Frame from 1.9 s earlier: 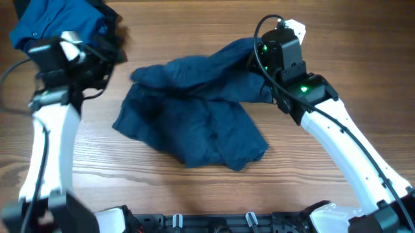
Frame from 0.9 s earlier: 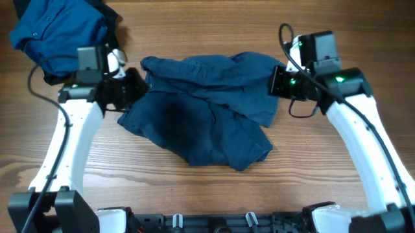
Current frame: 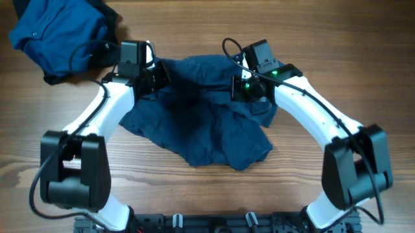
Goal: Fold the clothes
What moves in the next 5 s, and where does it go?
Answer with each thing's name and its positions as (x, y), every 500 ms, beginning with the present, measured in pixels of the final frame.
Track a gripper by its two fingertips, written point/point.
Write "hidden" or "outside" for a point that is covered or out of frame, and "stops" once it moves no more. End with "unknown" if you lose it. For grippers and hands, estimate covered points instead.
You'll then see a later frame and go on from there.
robot's left gripper: (169, 75)/(169, 75) (169, 64)/(169, 64) (161, 60)/(161, 60) (147, 62)/(154, 59) (137, 55)/(169, 48) (137, 113)/(170, 105) (141, 116)/(172, 107) (135, 117)/(163, 104) stops
robot's right gripper: (232, 93)/(234, 93) (242, 82)/(245, 83) (260, 78)/(263, 79) (297, 81)/(300, 82) (289, 73)/(300, 79) (237, 128)/(266, 129) (224, 156)/(256, 156) (227, 148)/(257, 148) (220, 152)/(249, 149) (229, 147)/(243, 145) (243, 141)/(243, 141)

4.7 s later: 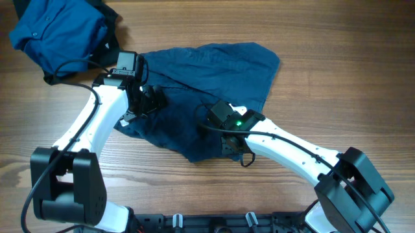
dark blue shorts: (204, 99) (205, 95) (209, 88) (209, 88) (209, 88) (209, 89) (209, 89) (209, 89) (209, 89) (210, 88) (214, 84)
robot's left gripper: (135, 116)/(163, 104) (135, 117)/(163, 104) (136, 115)/(163, 102) (136, 114)/(163, 102) (136, 114)/(163, 102) (151, 117)/(177, 104) (160, 119)/(186, 111) (146, 109)/(173, 101) (177, 115)/(191, 111) (179, 121)/(191, 117) (174, 119)/(186, 115)
robot's right gripper: (234, 145)/(241, 145) (249, 130)/(249, 130) (260, 99)/(278, 104) (259, 105)/(288, 114) (247, 116)/(277, 118) (252, 114)/(282, 111) (252, 113)/(281, 110) (252, 113)/(281, 110) (253, 115)/(282, 112) (269, 106)/(269, 106) (279, 90)/(280, 90)

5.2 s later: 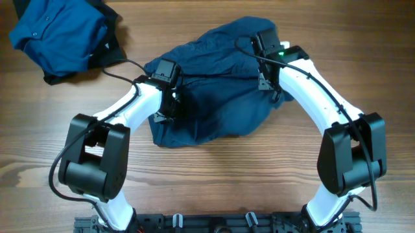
dark blue shorts: (215, 83) (221, 82) (221, 82) (221, 82) (220, 82) (220, 82) (220, 82) (225, 87) (230, 93) (233, 96) (233, 96)
robot's right gripper: (280, 81)/(281, 81) (300, 61)/(303, 61) (294, 81)/(311, 83) (275, 89)/(305, 97) (264, 101)/(291, 108) (267, 103)/(293, 110) (273, 100)/(281, 102) (288, 102)/(288, 102) (304, 102)/(320, 106) (289, 110)/(312, 116) (260, 110)/(261, 110)

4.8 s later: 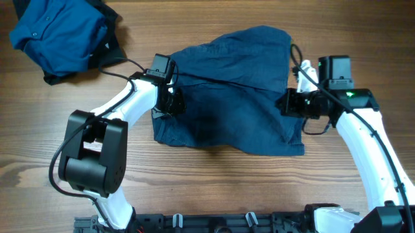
dark blue shorts: (233, 96) (233, 96) (234, 95) (233, 96) (231, 98) (229, 100) (228, 103) (228, 106) (227, 109) (230, 113) (230, 112)
robot's left gripper: (175, 113)/(183, 110) (175, 113)/(183, 111) (175, 113)/(183, 111) (174, 113)/(181, 111) (167, 105)/(176, 102) (189, 119)/(192, 118) (214, 135)/(214, 135) (213, 147)/(213, 147) (208, 156)/(208, 156) (214, 166)/(214, 166) (210, 156)/(211, 156)
robot's right gripper: (275, 104)/(275, 104) (254, 116)/(254, 116) (281, 112)/(281, 112) (324, 111)/(324, 111) (290, 83)/(290, 84) (251, 109)/(252, 109) (251, 114)/(252, 114) (253, 131)/(254, 131) (262, 135)/(263, 135) (283, 128)/(283, 128) (299, 114)/(299, 114)

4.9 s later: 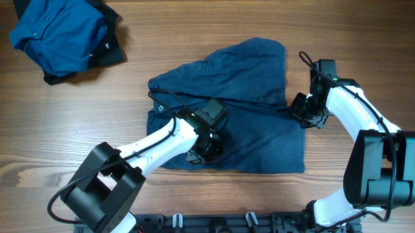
dark blue shorts: (230, 112) (230, 112) (231, 112) (231, 112) (230, 112) (228, 112) (221, 113) (210, 116) stops
robot's left gripper: (213, 160)/(213, 160) (204, 138)/(204, 138) (185, 119)/(185, 119) (180, 107)/(180, 107) (177, 106)/(177, 106) (172, 106)/(172, 106) (165, 105)/(165, 105) (147, 102)/(151, 101) (151, 131)/(152, 131) (159, 145)/(159, 145) (161, 150)/(161, 150)
robot's right gripper: (298, 118)/(298, 118) (274, 102)/(274, 102) (254, 111)/(254, 111) (255, 112)/(255, 112) (257, 111)/(257, 111) (261, 113)/(261, 113) (281, 110)/(281, 110) (298, 104)/(298, 104) (249, 122)/(249, 122) (232, 154)/(232, 154) (240, 166)/(240, 166)

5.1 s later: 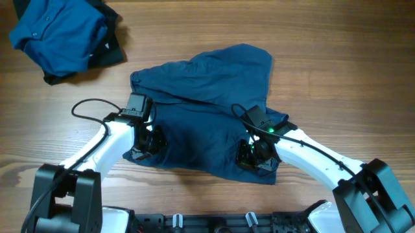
robot's left gripper: (160, 150)/(160, 150) (155, 151)/(155, 151) (155, 156)/(155, 156) (158, 163)/(158, 163) (139, 138)/(159, 124) (142, 116)/(162, 104) (146, 93)/(163, 83) (150, 102)/(162, 89) (157, 97)/(167, 85) (163, 84)/(163, 84) (162, 72)/(162, 72)
robot's right gripper: (241, 166)/(241, 166) (248, 165)/(248, 166) (259, 157)/(259, 157) (273, 148)/(273, 148) (253, 97)/(277, 107) (236, 88)/(256, 93) (221, 90)/(242, 99) (219, 93)/(241, 102) (222, 96)/(245, 105) (223, 97)/(245, 106) (206, 105)/(230, 102)

